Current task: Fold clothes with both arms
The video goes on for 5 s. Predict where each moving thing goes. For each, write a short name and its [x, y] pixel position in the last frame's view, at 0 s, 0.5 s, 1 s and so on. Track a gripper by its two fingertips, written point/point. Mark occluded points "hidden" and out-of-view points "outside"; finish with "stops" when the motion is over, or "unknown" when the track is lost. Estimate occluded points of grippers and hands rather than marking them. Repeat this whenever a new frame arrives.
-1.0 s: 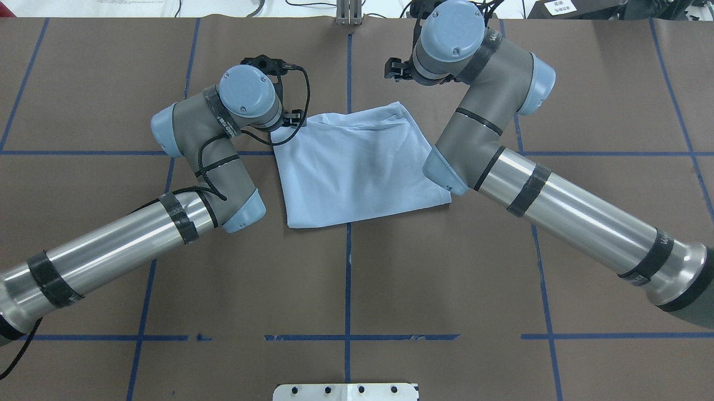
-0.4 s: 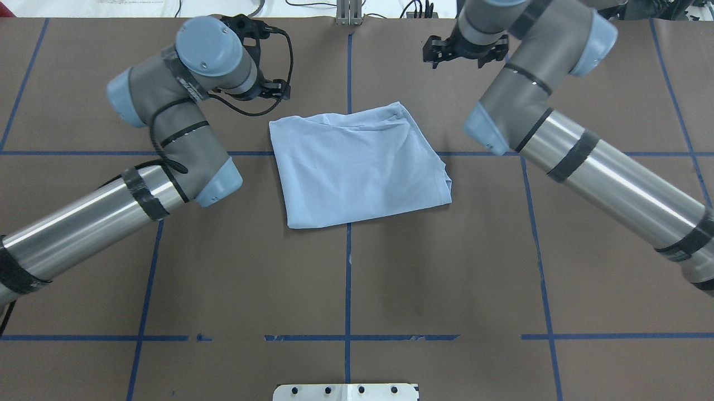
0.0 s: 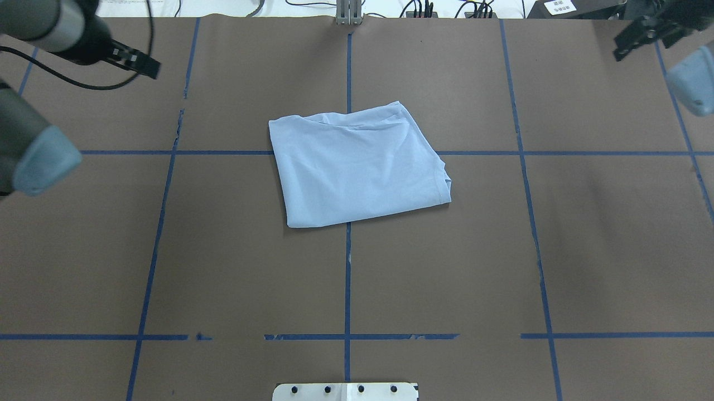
robot's left gripper: [113, 56]/[159, 74] outside outside outside outside outside outside outside outside outside outside
robot's right gripper: [615, 57]/[660, 45] outside outside outside outside outside outside outside outside stops

